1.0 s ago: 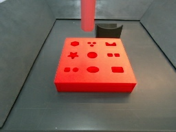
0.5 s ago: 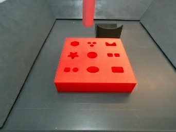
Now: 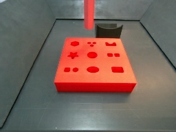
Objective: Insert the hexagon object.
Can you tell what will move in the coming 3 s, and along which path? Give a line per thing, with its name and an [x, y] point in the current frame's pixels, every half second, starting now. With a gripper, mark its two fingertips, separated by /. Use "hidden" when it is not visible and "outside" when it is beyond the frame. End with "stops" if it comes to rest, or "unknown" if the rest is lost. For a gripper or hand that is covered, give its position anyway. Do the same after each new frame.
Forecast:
red hexagonal peg: [89, 7] [81, 13] [78, 19] [73, 24] [74, 27] [75, 33] [76, 36]
gripper: outside outside [82, 2]/[71, 5] [76, 10]/[65, 12] [77, 14]/[67, 17] [78, 20]/[68, 22] [80, 26]/[70, 29]

